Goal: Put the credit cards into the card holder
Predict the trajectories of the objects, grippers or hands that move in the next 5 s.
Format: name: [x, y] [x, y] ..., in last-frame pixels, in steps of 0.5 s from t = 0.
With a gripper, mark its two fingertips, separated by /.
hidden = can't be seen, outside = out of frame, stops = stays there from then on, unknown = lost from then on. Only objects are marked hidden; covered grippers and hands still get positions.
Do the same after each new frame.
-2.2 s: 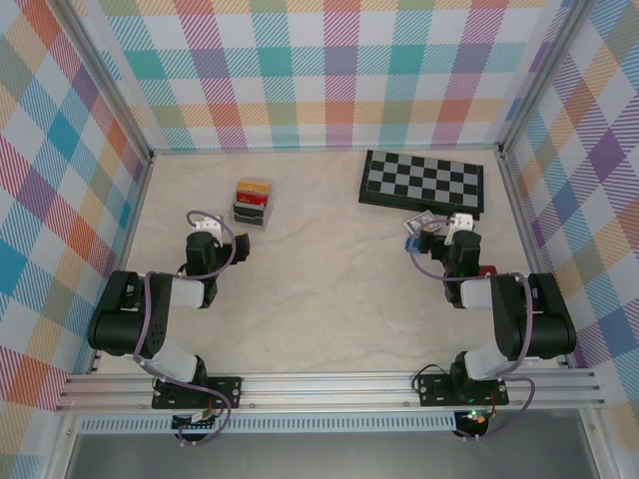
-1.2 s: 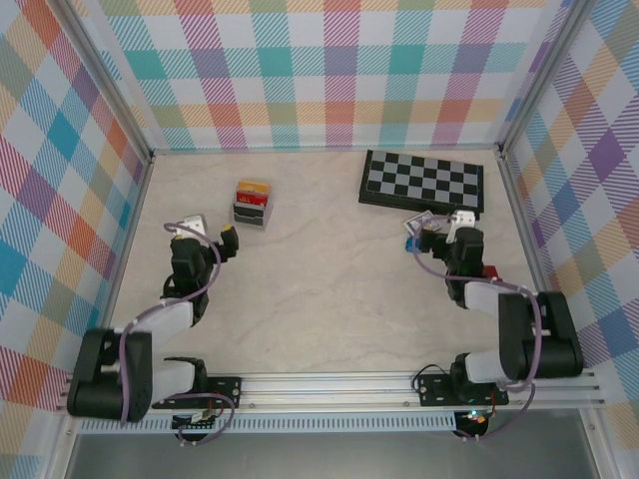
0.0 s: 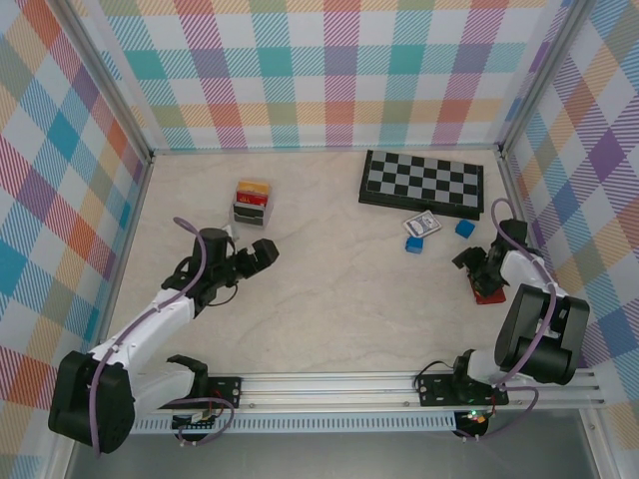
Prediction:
red card holder wallet: [485, 284] [485, 284] [483, 284] [425, 300] [408, 306] [379, 310] [369, 314] [368, 314] [366, 313] [368, 311] [370, 308]
robot's left gripper: [249, 265]/[275, 250] [256, 263]/[282, 249] [270, 267]/[298, 256] [269, 264]/[297, 253] [282, 274]/[309, 264] [298, 280]/[321, 268] [318, 291]/[334, 282] [343, 304]/[357, 297] [349, 306]/[358, 301] [355, 301]/[356, 301] [357, 299]/[357, 299]
robot's right gripper: [458, 266]/[474, 285] [434, 272]/[449, 288] [471, 260]/[484, 278] [404, 275]/[419, 292] [406, 278]/[424, 287] [386, 301]/[398, 314] [372, 283]/[381, 289] [380, 313]/[385, 314] [377, 318]/[382, 320] [379, 315]/[386, 318] [368, 303]/[380, 305]

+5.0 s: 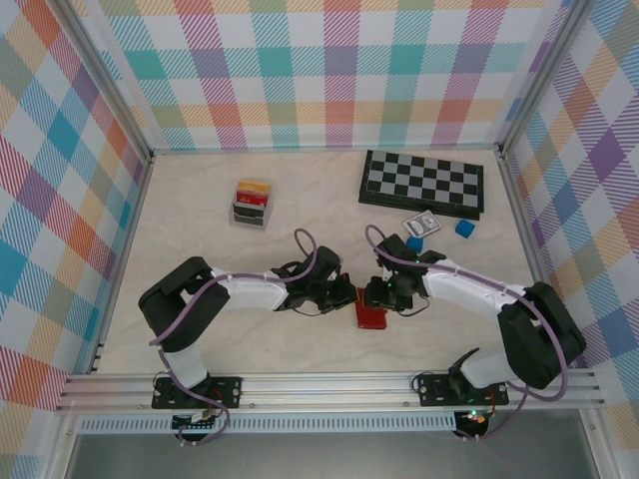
red card holder wallet: [370, 308] [371, 306] [382, 300] [379, 301] [380, 302] [381, 303] [382, 303] [382, 304] [386, 301] [384, 302] [378, 304]
robot's left gripper: [357, 299]/[357, 299] [356, 298]/[356, 298] [346, 298]/[346, 298] [350, 297]/[359, 293] [363, 296]/[372, 291] [364, 297]/[374, 291] [365, 297]/[374, 293] [370, 296]/[375, 294] [374, 291]/[375, 290] [372, 293]/[372, 293] [361, 296]/[361, 296]
robot's right gripper: [368, 303]/[380, 305] [374, 304]/[379, 304] [388, 298]/[388, 298] [382, 300]/[382, 300] [382, 300]/[382, 300] [383, 301]/[384, 302] [391, 299]/[397, 301] [390, 303]/[393, 304] [385, 296]/[397, 299] [386, 298]/[391, 299] [401, 300]/[401, 300]

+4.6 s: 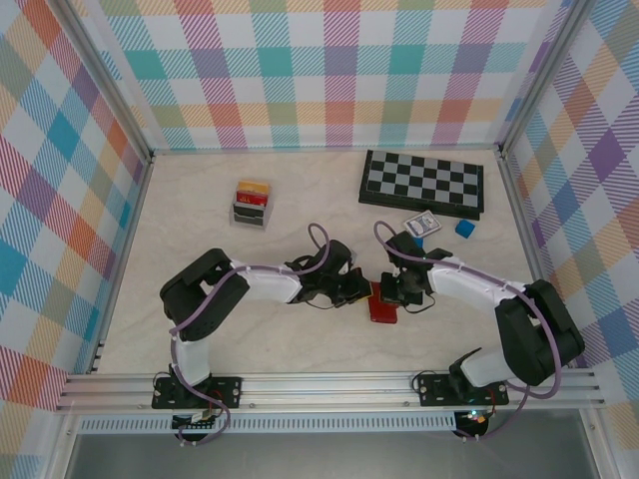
red card holder wallet: [383, 302] [377, 305] [371, 308] [362, 309] [347, 309] stops
clear plastic box of cards: [252, 204] [252, 204] [252, 204] [252, 204] [252, 204] [252, 204] [252, 204] [274, 217] [308, 239] [332, 259] [343, 263]
gold credit card: [254, 188] [254, 188] [254, 188] [254, 188] [254, 188] [254, 188] [255, 188] [279, 202] [317, 224] [343, 244] [355, 250]
robot's left gripper: [370, 294]/[370, 294] [360, 296]/[360, 296] [357, 298]/[357, 298] [344, 300]/[345, 300] [296, 270]/[321, 262] [229, 190]/[255, 170] [229, 192]/[248, 169] [254, 200]/[268, 176] [304, 229]/[323, 207] [335, 239]/[355, 218] [314, 235]/[337, 219]
robot's right gripper: [387, 298]/[390, 299] [404, 302]/[404, 302] [406, 306]/[412, 307] [400, 295]/[414, 298] [374, 250]/[397, 257] [352, 237]/[378, 246] [350, 237]/[376, 246] [351, 237]/[377, 246] [353, 263]/[373, 273] [364, 256]/[382, 266] [358, 242]/[380, 251]

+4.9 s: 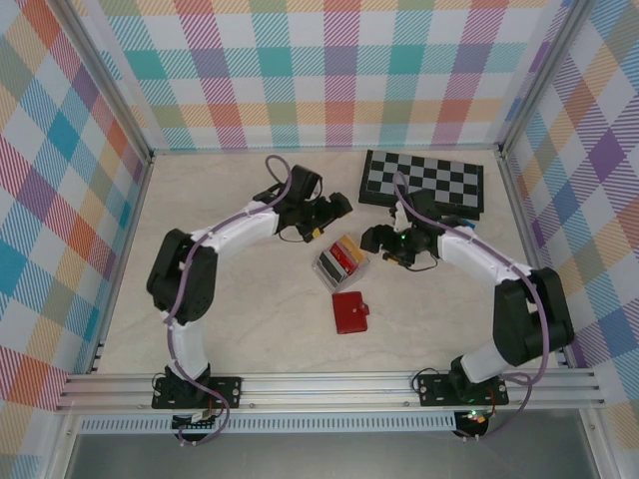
clear plastic box of cards: [341, 262] [348, 264] [356, 264] [361, 264] stops
gold credit card: [353, 249] [361, 253] [371, 255] [377, 255] [379, 255] [380, 255] stops
robot's left gripper: [324, 231]/[348, 213] [312, 264]/[332, 246] [337, 262]/[356, 244] [331, 256]/[341, 248] [332, 266]/[343, 259] [336, 268]/[348, 260] [340, 268]/[347, 263] stops
robot's right gripper: [363, 247]/[383, 256] [347, 244]/[366, 254] [364, 243]/[381, 256] [385, 237]/[404, 246] [382, 248]/[404, 254] [377, 251]/[400, 256] [376, 249]/[397, 249] [377, 257]/[396, 255] [379, 254]/[398, 252] [383, 253]/[393, 252] [385, 251]/[390, 251]

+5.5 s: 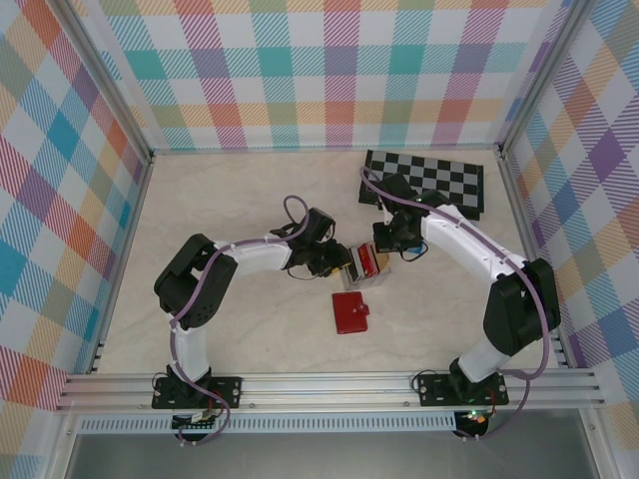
gold credit card: [382, 254] [385, 238] [383, 237] [377, 247] [372, 257] [365, 290] [368, 310] [369, 309] [366, 304] [363, 298] [359, 295]
robot's left gripper: [342, 268]/[349, 264] [336, 255]/[350, 246] [365, 233]/[375, 223] [375, 221]/[375, 221] [362, 237]/[371, 228] [307, 287]/[326, 276] [318, 298]/[334, 291] [330, 307]/[347, 301] [332, 309]/[354, 302] [338, 300]/[360, 293] [341, 302]/[358, 296]
robot's right gripper: [385, 246]/[386, 246] [386, 238]/[386, 238] [383, 224]/[383, 224] [385, 224]/[387, 227] [386, 232]/[386, 232] [360, 302]/[360, 302] [378, 306]/[378, 306] [372, 307]/[372, 307] [370, 299]/[370, 299] [367, 296]/[367, 296] [364, 295]/[364, 295]

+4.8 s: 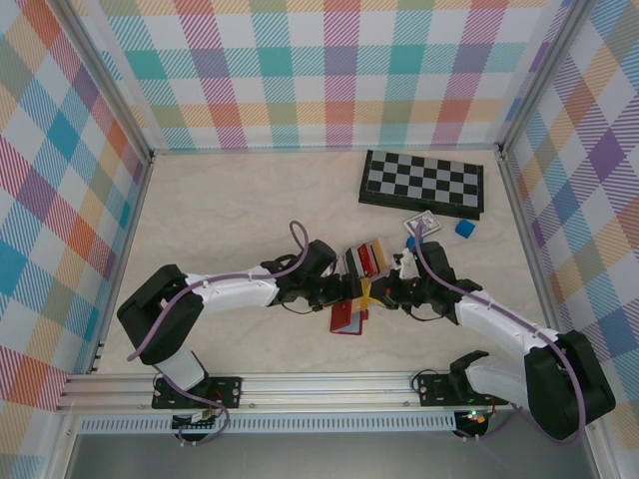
gold credit card: [360, 295] [357, 295] [354, 295] [349, 293] [350, 293] [361, 302] [364, 305] [352, 303] [347, 307] [347, 310] [350, 306]
robot's left gripper: [338, 302]/[360, 295] [338, 303]/[356, 296] [338, 300]/[351, 295] [335, 294]/[338, 293] [325, 293]/[325, 293] [307, 302]/[307, 302] [307, 305]/[307, 305] [309, 304]/[309, 304] [316, 304]/[316, 304] [307, 308]/[320, 302] [314, 311]/[320, 309]
robot's right gripper: [366, 294]/[366, 294] [362, 295]/[362, 295] [360, 292]/[360, 292] [357, 291]/[357, 291] [356, 292]/[356, 292] [364, 300]/[364, 300] [367, 304]/[367, 304] [357, 303]/[357, 303] [354, 310]/[354, 310] [353, 310]/[353, 310] [358, 305]/[358, 305]

